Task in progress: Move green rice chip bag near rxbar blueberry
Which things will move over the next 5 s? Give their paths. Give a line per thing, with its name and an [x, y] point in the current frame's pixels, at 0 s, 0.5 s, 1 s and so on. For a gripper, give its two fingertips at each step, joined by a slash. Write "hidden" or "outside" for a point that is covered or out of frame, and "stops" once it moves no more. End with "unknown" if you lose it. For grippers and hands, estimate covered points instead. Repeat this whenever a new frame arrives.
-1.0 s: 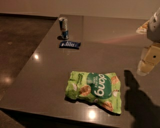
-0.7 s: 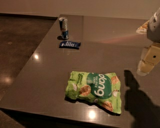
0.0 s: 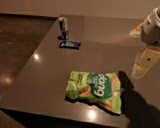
green rice chip bag: [94, 89] [94, 89] [94, 89] [94, 89] [94, 89] [94, 89] [94, 86] [94, 80] [95, 69] [94, 55] [93, 45]
robot gripper: [136, 77]/[131, 34] [124, 83]/[119, 41] [112, 88]/[108, 47] [102, 93]/[99, 53] [101, 97]/[97, 58] [101, 97]/[98, 63] [101, 93]/[98, 70] [100, 83]/[99, 68] [102, 71]/[101, 61] [100, 56]/[100, 48] [97, 45]/[98, 38]

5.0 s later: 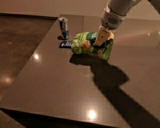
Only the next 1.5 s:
green rice chip bag: [93, 45] [94, 42] [96, 44] [99, 48]
robot gripper: [97, 45]/[98, 38] [97, 43]/[98, 36] [96, 44]/[98, 33] [95, 46]/[99, 31]

